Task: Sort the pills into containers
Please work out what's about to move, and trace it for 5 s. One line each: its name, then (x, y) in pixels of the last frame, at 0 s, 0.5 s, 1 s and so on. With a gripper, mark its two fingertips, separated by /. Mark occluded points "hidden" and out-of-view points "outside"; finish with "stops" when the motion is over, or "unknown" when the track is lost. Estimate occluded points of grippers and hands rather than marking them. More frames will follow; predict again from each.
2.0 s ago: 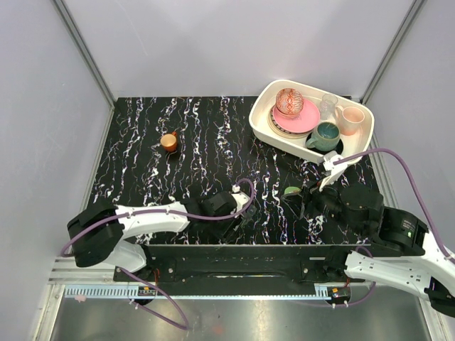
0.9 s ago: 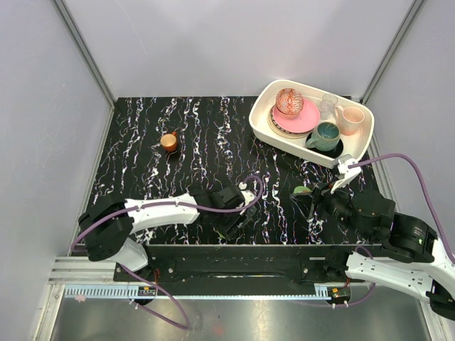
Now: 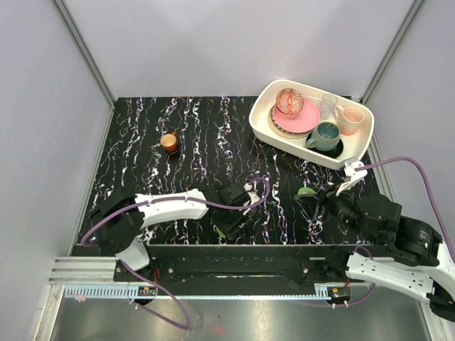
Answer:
green pill bottle: (228, 224) (228, 224) (228, 224) (229, 223) (229, 222) (229, 222) (230, 221) (230, 221) (230, 221) (234, 208) (236, 181)
robot's left gripper: (225, 228)/(233, 237) (223, 228)/(231, 237) (223, 229)/(230, 238) (224, 227)/(231, 236) (223, 227)/(230, 237) (221, 227)/(229, 237) (222, 226)/(229, 235) (223, 226)/(230, 235) (222, 226)/(230, 235) (225, 221)/(232, 231) (234, 185)/(243, 196)

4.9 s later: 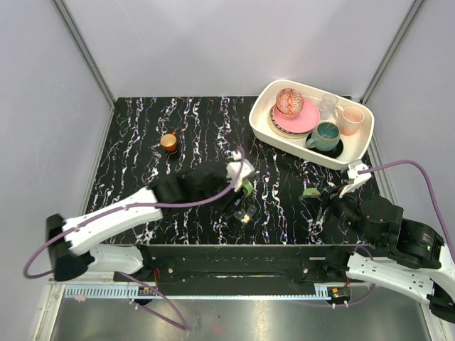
green pill bottle: (240, 190) (223, 147) (241, 168) (259, 189) (260, 188) (260, 187) (260, 186) (257, 181) (250, 159) hidden hidden
green bottle cap: (311, 193) (314, 187) (303, 172) (292, 158) (279, 165) (272, 171) (271, 174) (266, 168) (256, 143) (253, 114) (252, 111)
robot's left gripper: (233, 196)/(241, 207) (214, 125)/(226, 135) (222, 148)/(231, 159) (267, 194)/(272, 209) (270, 193)/(274, 209) (272, 193)/(276, 208) (272, 191)/(276, 207) (267, 182)/(273, 197) (251, 154)/(263, 167) (239, 126)/(255, 134) (241, 123)/(257, 131)
robot's right gripper: (301, 196)/(313, 190) (307, 194)/(320, 188) (303, 168)/(315, 162) (282, 160)/(288, 150) (267, 168)/(273, 157) (261, 174)/(267, 163) (260, 178)/(265, 166) (255, 172)/(262, 162) (245, 146)/(256, 140) (242, 115)/(258, 115) (241, 114)/(257, 111)

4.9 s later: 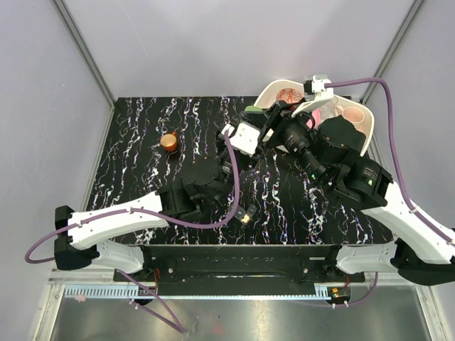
green pill bottle: hidden (228, 124) (229, 135) (245, 159) (262, 177) (265, 184) (265, 187) (266, 189) (266, 188) stops
green bottle cap: (255, 112) (236, 111) (228, 120) (247, 145) (267, 165) (271, 173) (270, 175) (270, 177) (271, 176) stops
robot's left gripper: (241, 123)/(257, 131) (233, 122)/(250, 127) (225, 126)/(241, 132) (262, 163)/(270, 179) (276, 179)/(281, 196) (281, 188)/(283, 205) (282, 191)/(283, 209) (282, 192)/(283, 210) (282, 193)/(283, 211) (281, 190)/(283, 208) (281, 189)/(283, 207)
robot's right gripper: (242, 114)/(258, 111) (233, 123)/(252, 115) (266, 143)/(281, 126) (271, 184)/(277, 154) (269, 187)/(275, 157) (269, 183)/(273, 159) (266, 182)/(270, 161) (266, 187)/(269, 163) (265, 189)/(268, 164) (262, 185)/(268, 160) (257, 189)/(263, 163)

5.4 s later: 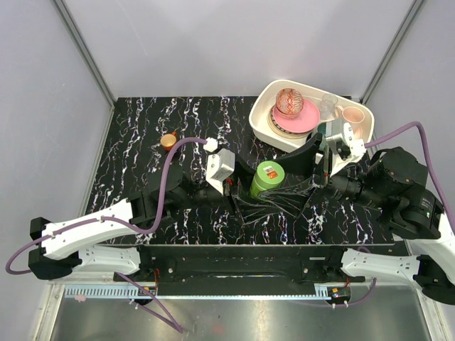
green pill bottle: (265, 183) (266, 184) (266, 184) (268, 186) (268, 180) (264, 148) (261, 123) (253, 127) (252, 160) (260, 184) (263, 189)
green bottle cap: (269, 173) (270, 173) (271, 173) (273, 174) (273, 169) (269, 134) (265, 107) (257, 113) (258, 147) (270, 173) (273, 179)
robot's left gripper: (281, 188)/(283, 206) (282, 186)/(284, 205) (283, 188)/(285, 206) (285, 190)/(286, 208) (284, 189)/(287, 207) (266, 146)/(279, 158) (262, 112)/(278, 121) (249, 125)/(265, 133) (264, 161)/(272, 177) (278, 187)/(279, 207) (280, 191)/(280, 211)
robot's right gripper: (256, 190)/(263, 164) (257, 188)/(263, 162) (262, 186)/(268, 158) (263, 182)/(268, 160) (263, 180)/(268, 161) (254, 132)/(268, 122) (261, 94)/(277, 90) (267, 123)/(287, 104) (284, 174)/(293, 142) (277, 193)/(280, 157) (264, 194)/(266, 160)

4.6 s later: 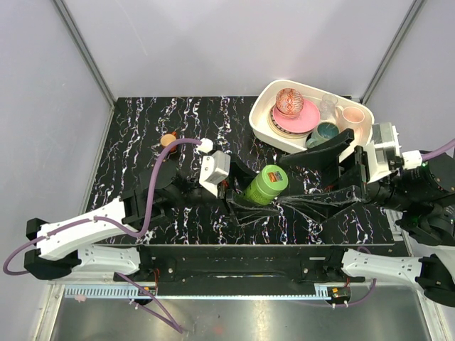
green pill bottle: (263, 188) (263, 189) (260, 171) (262, 137) (265, 126) (259, 143) (259, 166) (265, 187) (266, 192) stops
green bottle cap: (273, 178) (273, 179) (268, 160) (268, 124) (270, 114) (264, 132) (264, 155) (272, 177) (273, 182) stops
robot's left gripper: (279, 189)/(280, 209) (280, 191)/(280, 211) (277, 178)/(280, 197) (259, 133)/(273, 144) (260, 120)/(276, 130) (254, 141)/(268, 151) (269, 174)/(275, 191) (280, 192)/(282, 211) stops
robot's right gripper: (275, 194)/(278, 158) (263, 191)/(265, 163) (259, 175)/(263, 155) (253, 123)/(267, 116) (262, 111)/(278, 108) (279, 126)/(297, 110) (276, 172)/(286, 143) (273, 191)/(276, 158) (264, 190)/(266, 167) (263, 190)/(265, 167) (263, 194)/(264, 169)

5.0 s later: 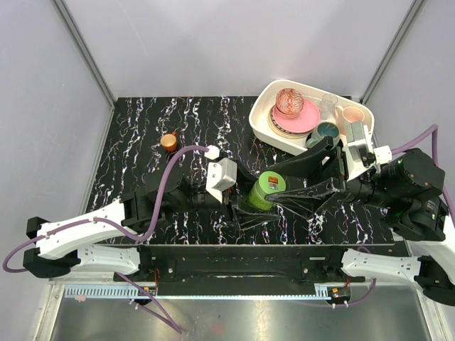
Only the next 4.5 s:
green pill bottle: (264, 193) (261, 192) (262, 191) (262, 190) (264, 190) (264, 189) (266, 201) (266, 205) (264, 189) (260, 175)
green bottle cap: (271, 183) (268, 182) (268, 181) (267, 180) (270, 180) (270, 179) (272, 192) (273, 196) (270, 178) (268, 165)
robot's left gripper: (279, 193)/(280, 213) (277, 192)/(279, 211) (277, 191)/(279, 211) (278, 190)/(279, 210) (280, 191)/(281, 211) (280, 191)/(282, 210) (283, 203)/(282, 223) (284, 210)/(281, 230) (277, 185)/(281, 204) (269, 175)/(276, 191)
robot's right gripper: (263, 194)/(264, 169) (259, 196)/(260, 174) (259, 199)/(259, 173) (257, 197)/(258, 171) (256, 193)/(258, 166) (258, 189)/(259, 169) (262, 205)/(260, 182) (264, 213)/(260, 189) (256, 185)/(259, 165) (247, 179)/(256, 158)

